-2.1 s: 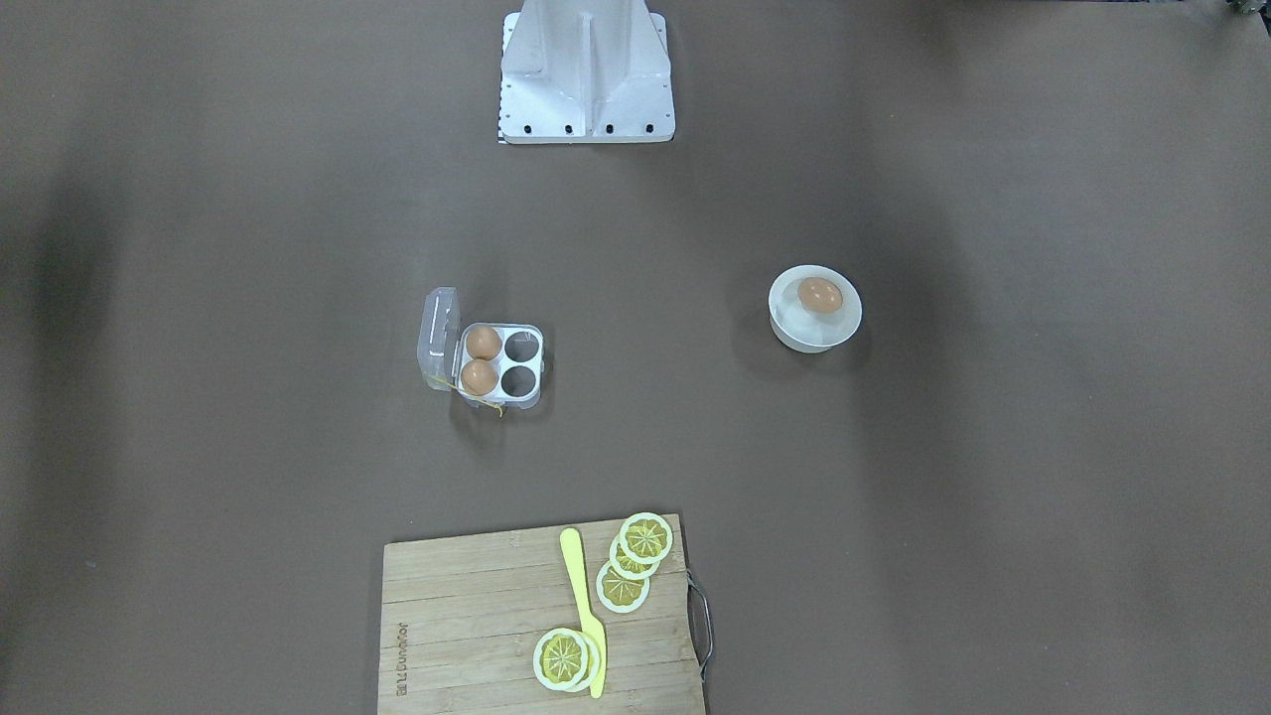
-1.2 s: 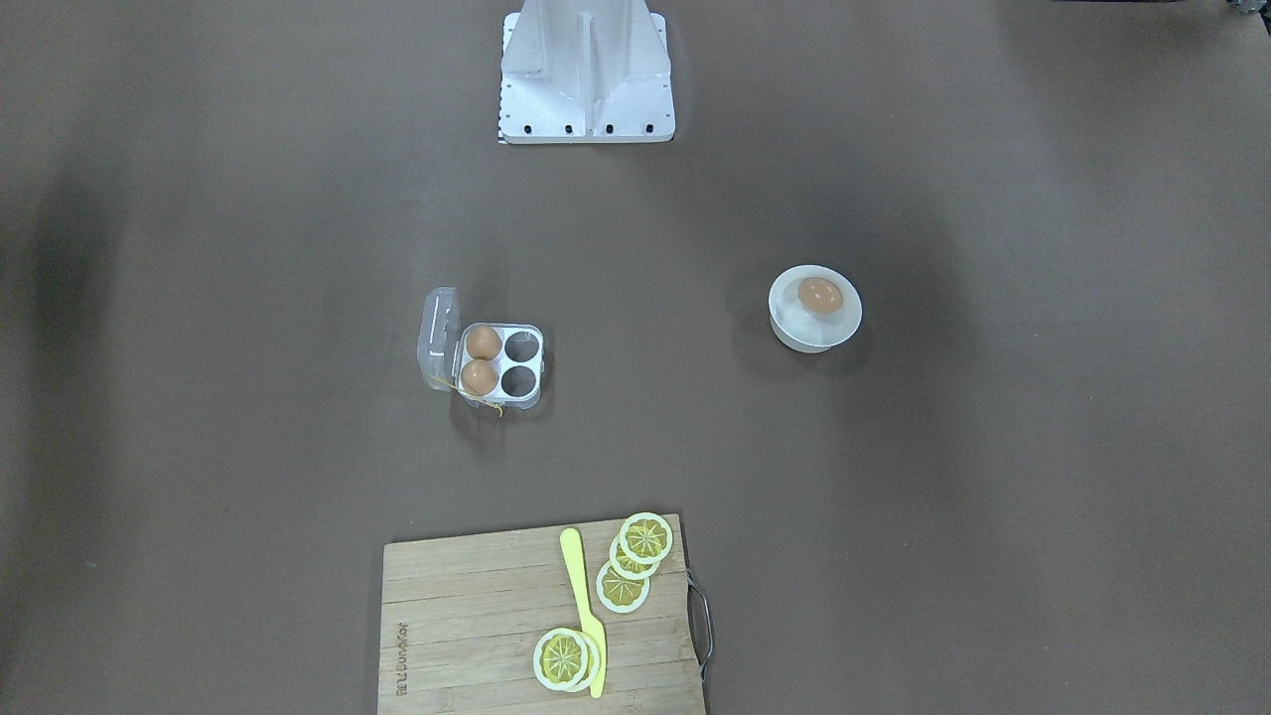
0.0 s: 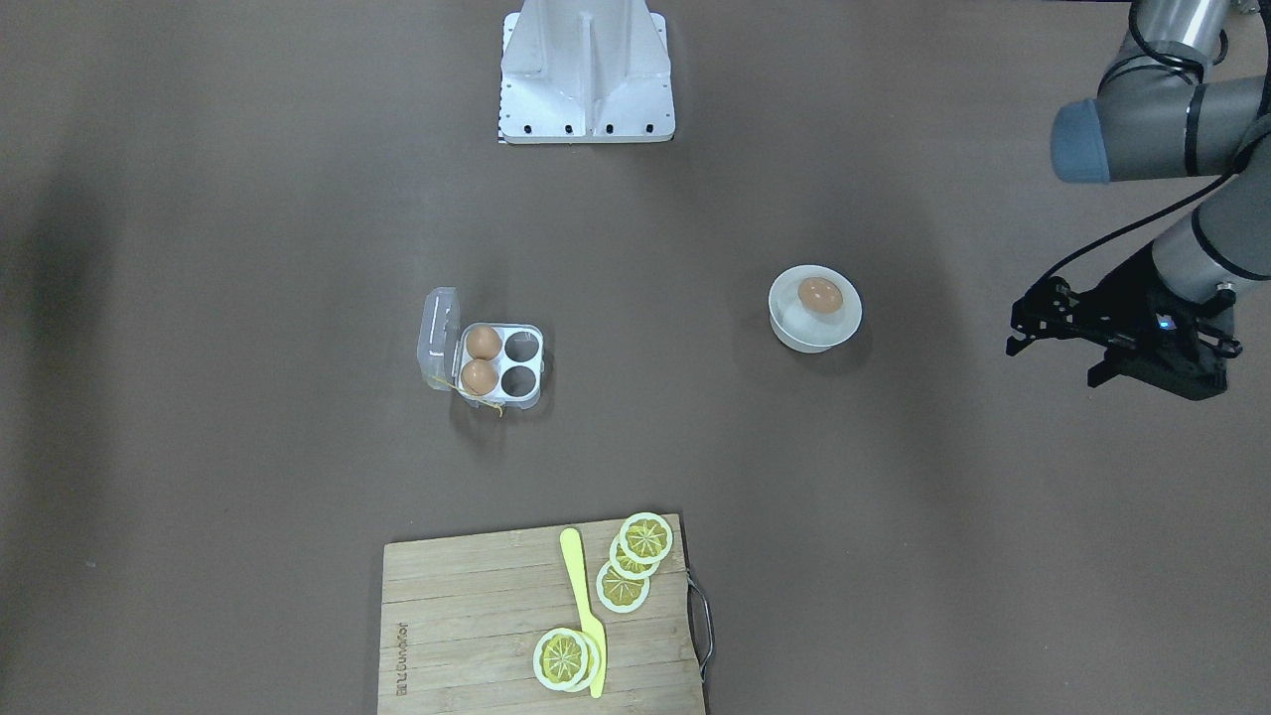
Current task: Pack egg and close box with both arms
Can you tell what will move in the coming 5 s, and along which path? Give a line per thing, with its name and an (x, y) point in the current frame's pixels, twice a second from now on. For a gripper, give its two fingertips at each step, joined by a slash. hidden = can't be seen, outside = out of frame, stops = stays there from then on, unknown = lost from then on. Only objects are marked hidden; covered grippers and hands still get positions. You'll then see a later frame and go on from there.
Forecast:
robot's left gripper: (1083, 378)/(1008, 349) (975, 334)/(909, 308) (904, 311)/(848, 284) (863, 301)/(813, 273) (853, 303)/(803, 276) (851, 303)/(804, 278) (847, 304)/(805, 282) (839, 300)/(800, 280) (832, 299)/(794, 278) (823, 298)/(789, 279) (815, 299)/(785, 281)

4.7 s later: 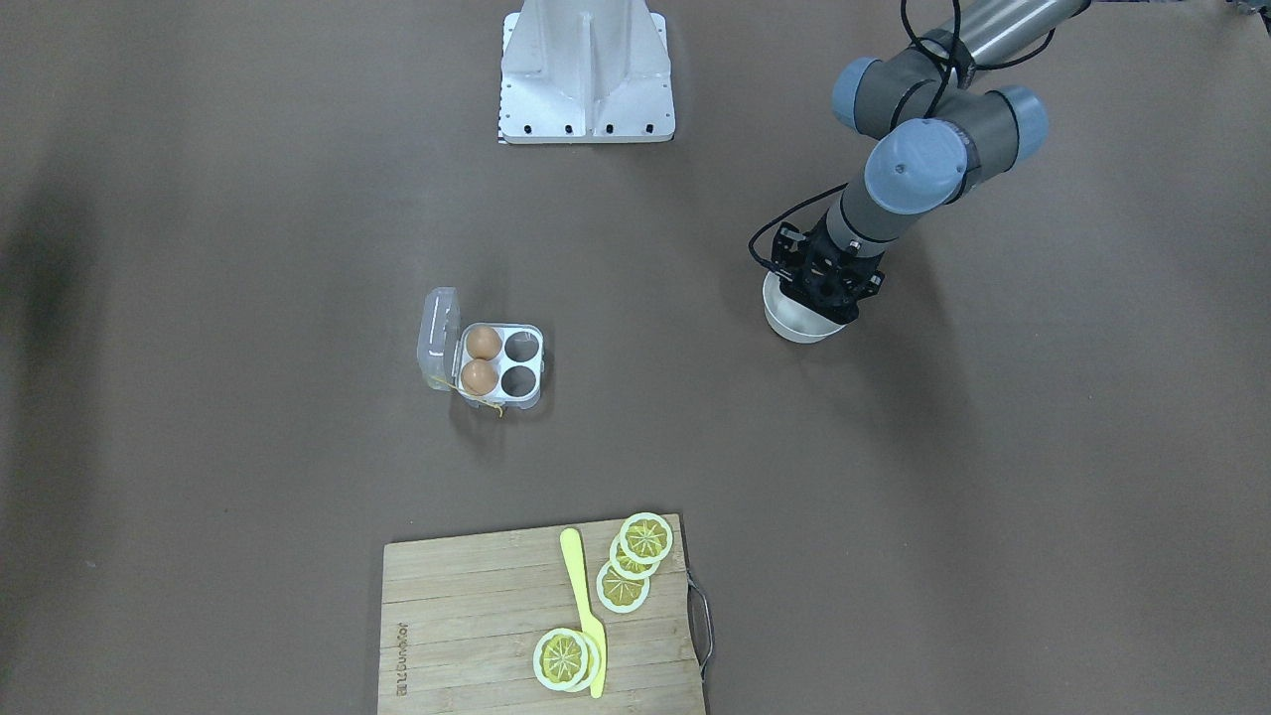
brown egg: hidden (810, 300) (786, 311) (748, 329) (709, 348) (647, 351) (582, 353) (549, 350) (530, 346) (510, 341) (512, 342)
robot's left gripper: (819, 297)/(786, 278) (819, 302)/(788, 285) (826, 316)/(793, 297) (791, 324)/(755, 305) (729, 355)/(692, 336) (659, 373)/(621, 354) (594, 370)/(557, 350) (553, 359)/(517, 339) (533, 355)/(498, 336) stops

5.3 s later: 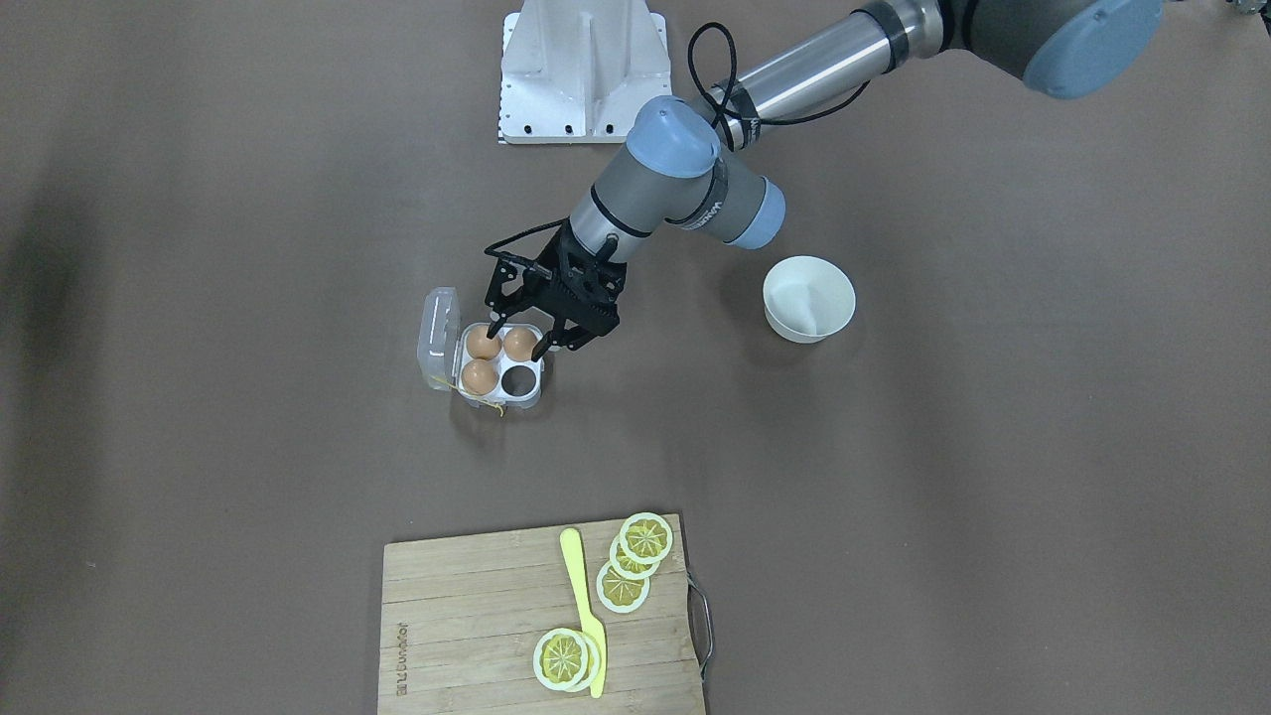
robot's left gripper: (532, 357)/(492, 335) (533, 357)/(492, 334) (577, 379)/(526, 348) (697, 396)/(646, 364) (885, 417)/(835, 382) (1001, 423)/(951, 387) (1086, 425)/(1028, 389) (1095, 409)/(1039, 377) stops
robot's right gripper: outside outside outside outside (1, 340)/outside (103, 297)/(11, 340) (217, 284)/(159, 325) (315, 266)/(286, 296) (366, 267)/(343, 296) (396, 285)/(373, 316) (415, 309)/(398, 334)

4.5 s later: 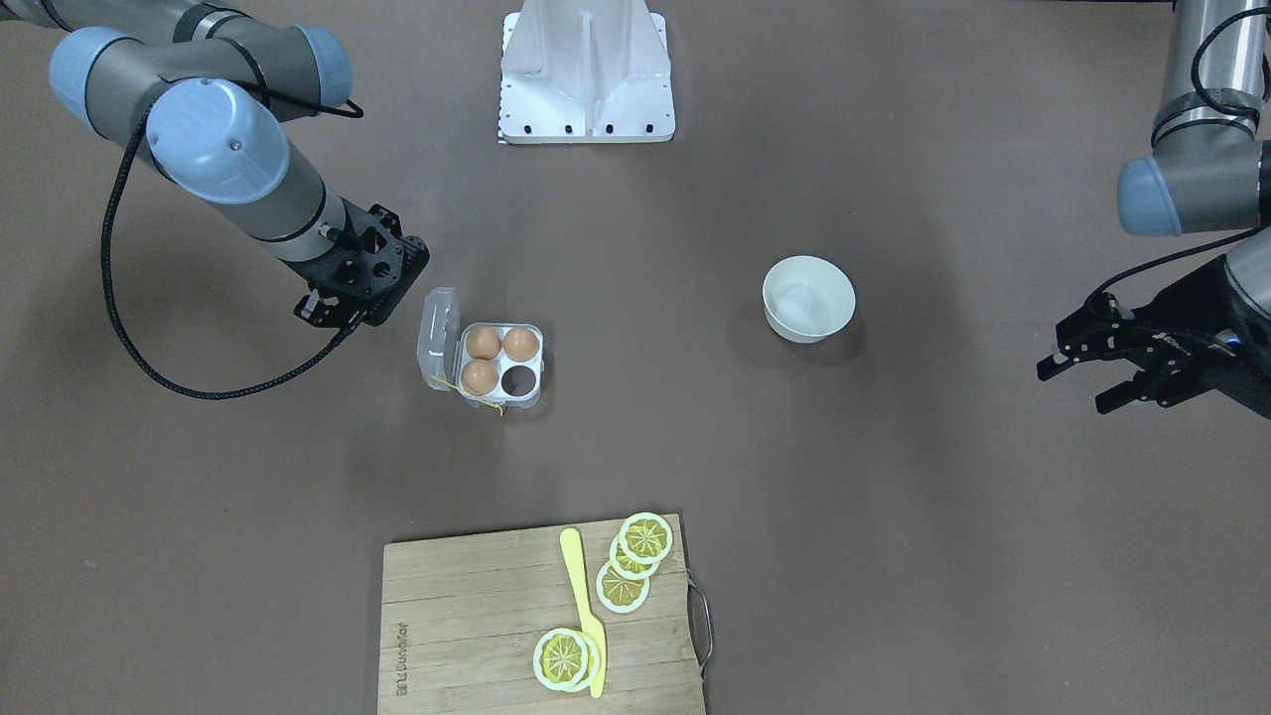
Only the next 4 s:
robot's left gripper: (1095, 406)/(1040, 375) (1097, 407)/(1042, 376) (1098, 405)/(1043, 374) (1102, 407)/(1049, 376) (1107, 410)/(1054, 379) (1161, 401)/(1102, 369) outside/(1265, 358) outside outside
robot's right gripper: (396, 287)/(374, 318) (416, 309)/(399, 333) (439, 304)/(424, 329) (469, 292)/(453, 319) (457, 299)/(427, 341) (281, 344)/(208, 402) (24, 383)/outside outside outside

